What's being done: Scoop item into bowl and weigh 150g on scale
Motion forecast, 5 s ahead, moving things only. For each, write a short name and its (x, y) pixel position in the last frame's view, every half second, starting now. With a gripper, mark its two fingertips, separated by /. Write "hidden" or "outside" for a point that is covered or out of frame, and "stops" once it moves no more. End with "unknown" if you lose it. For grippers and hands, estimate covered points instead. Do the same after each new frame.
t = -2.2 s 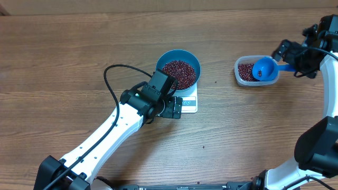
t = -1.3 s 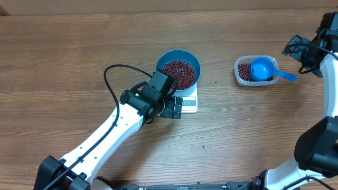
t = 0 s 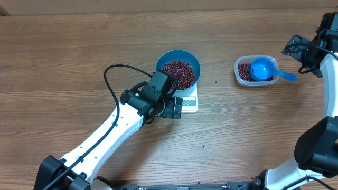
robot's left gripper: (153, 105)/(178, 108) (149, 98)/(176, 101) (137, 95)/(165, 96) (141, 93)/(164, 95) (127, 100)/(148, 104) (110, 113)/(134, 115) (103, 110)/(130, 114) stops

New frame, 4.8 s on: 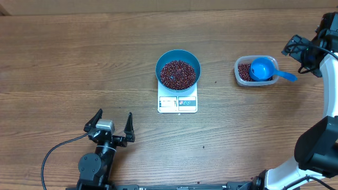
robot's right gripper: (287, 51)/(311, 66) (299, 38)/(326, 55) (321, 33)/outside (301, 38)/(336, 53) (282, 55)/(314, 68) (259, 86)/(285, 96) (246, 97)/(269, 102) (244, 107)/(267, 112) (251, 104)/(276, 106) stops

